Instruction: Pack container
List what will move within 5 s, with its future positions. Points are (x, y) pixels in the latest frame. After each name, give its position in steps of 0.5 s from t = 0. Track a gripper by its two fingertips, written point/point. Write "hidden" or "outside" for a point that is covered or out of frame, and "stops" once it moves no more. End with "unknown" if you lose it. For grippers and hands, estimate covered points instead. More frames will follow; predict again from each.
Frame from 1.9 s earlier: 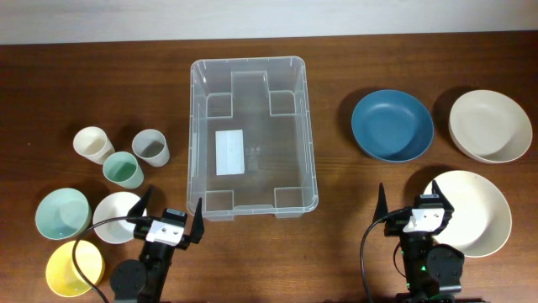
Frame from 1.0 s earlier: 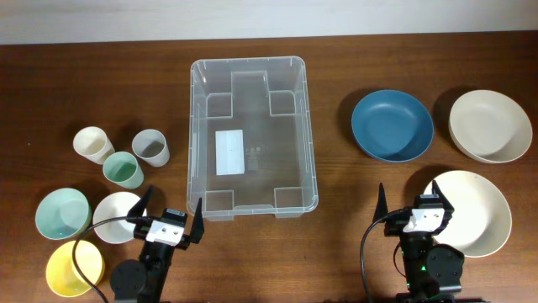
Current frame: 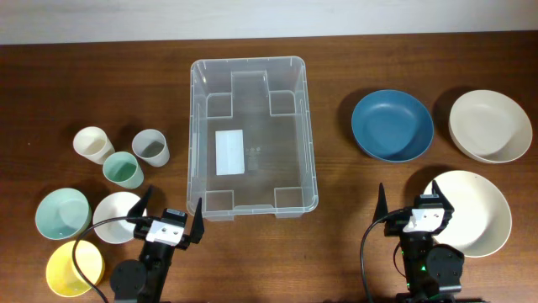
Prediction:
blue bowl: (393, 125) (393, 125) (393, 125) (393, 125) (393, 125) (393, 125) (393, 125) (387, 124) (378, 120) (357, 90) (272, 81)
robot's left gripper: (153, 186)/(199, 199) (151, 187)/(197, 198) (148, 184)/(194, 192) (144, 163)/(190, 165) (145, 158)/(190, 159) (145, 158)/(190, 159) (145, 158)/(190, 159) (145, 158)/(190, 159) (144, 158)/(190, 159) (134, 159)/(181, 159) (86, 177)/(135, 159)
robot's right gripper: (382, 185)/(429, 183) (385, 180)/(431, 180) (387, 169)/(433, 171) (380, 130)/(425, 131) (420, 100)/(463, 114) (405, 124)/(441, 139) (394, 130)/(423, 145) (402, 136)/(413, 142) (402, 139)/(402, 139) (426, 85)/(426, 85) (310, 60)/(310, 60)

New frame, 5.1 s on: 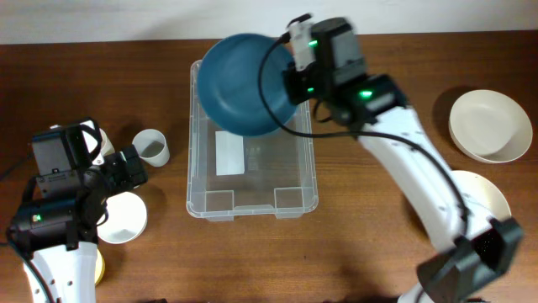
blue bowl: (248, 84) (245, 89) (248, 109) (252, 119) (253, 123) stops
beige bowl: (490, 126) (490, 126) (490, 126) (490, 126) (490, 126) (490, 126) (490, 126) (496, 130) (499, 137) (503, 99) (409, 47)
robot's right gripper: (290, 68)/(290, 68) (284, 90)/(284, 90) (282, 108)/(284, 108) (274, 110)/(291, 109) (415, 57)/(447, 64) (443, 110)/(473, 120) (434, 126)/(456, 132) (446, 129)/(459, 133) (458, 133)/(458, 133) (473, 98)/(473, 98) (362, 30)/(362, 30)

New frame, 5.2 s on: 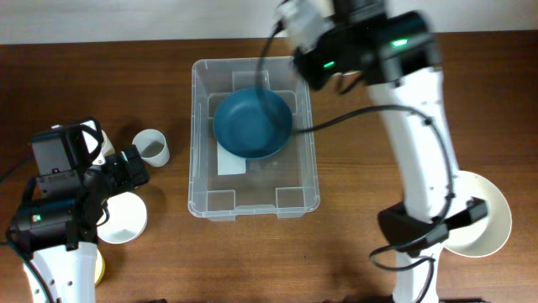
beige bowl: (336, 32) (266, 71) (253, 112) (255, 117) stops
cream bowl: (467, 213) (467, 213) (467, 213) (467, 213) (467, 213) (467, 213) (467, 213) (466, 215) (466, 218) (467, 221) (437, 154)
robot's right gripper: (288, 63)/(288, 63) (244, 125)/(244, 125) (244, 147)/(247, 124) (316, 78)/(354, 67) (457, 127)/(484, 164) (429, 159)/(448, 193) (424, 169)/(442, 203) (430, 178)/(443, 204) (438, 188)/(439, 191) (442, 188)/(442, 189) (424, 124)/(424, 124)

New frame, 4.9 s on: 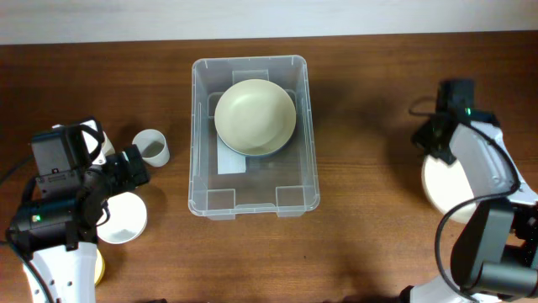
cream bowl: (470, 181) (344, 78) (290, 74) (262, 107) (255, 115) stops
robot's left gripper: (90, 175)/(139, 158) (91, 175)/(139, 158) (91, 176)/(139, 159) (91, 176)/(139, 159) (91, 176)/(139, 159) (91, 176)/(139, 159) (90, 174)/(139, 157) (112, 137)/(156, 124) (142, 141)/(182, 132) (152, 150)/(188, 142) (169, 147)/(173, 146)
robot's right gripper: (432, 148)/(432, 149) (323, 78)/(323, 78) (251, 128)/(251, 128) (247, 148)/(246, 138) (301, 71)/(342, 47) (415, 88)/(463, 101) (398, 161)/(442, 174) (397, 156)/(440, 169) stops

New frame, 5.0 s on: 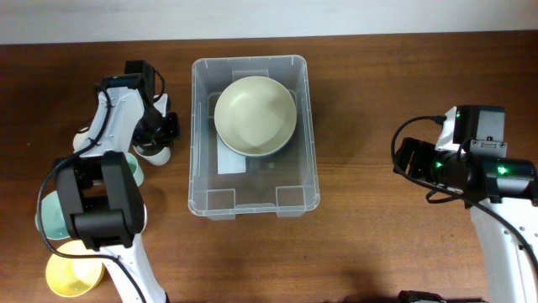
grey cup: (152, 147) (153, 143) hidden hidden (279, 178) (277, 178) stops
green cup: (124, 170) (124, 170) (124, 170) (124, 170) (124, 170) (124, 170) (124, 170) (124, 170) (124, 170) (124, 170) (137, 146)
robot's left gripper: (169, 146)/(173, 146) (163, 126)/(164, 126) (227, 111)/(228, 112) (285, 149)/(286, 149) (296, 179)/(297, 179) (289, 179)/(305, 180) (291, 170)/(309, 172) (171, 118)/(203, 111) (110, 166)/(142, 146) (130, 173)/(154, 161) (141, 152)/(142, 152)

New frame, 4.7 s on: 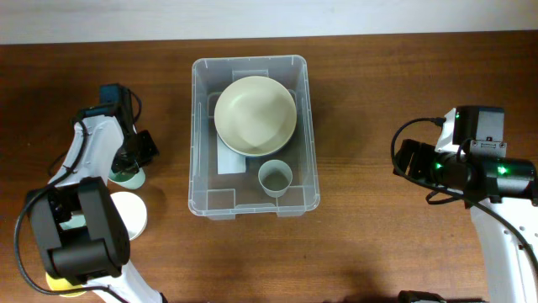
green cup: (125, 171) (145, 129) hidden hidden (276, 174) stops
cream cup: hidden (94, 145) (94, 145) (94, 145) (94, 145) (94, 145) (94, 145) (96, 148) (143, 162) (202, 179) hidden
robot's left gripper: (140, 168)/(146, 164) (162, 123)/(163, 123) (261, 138)/(262, 138) (294, 165)/(294, 165) (281, 165)/(304, 168) (138, 124)/(167, 110) (94, 144)/(119, 129) (112, 143)/(113, 142) (121, 120)/(122, 120) (215, 161)/(216, 161) (273, 152)/(273, 153)

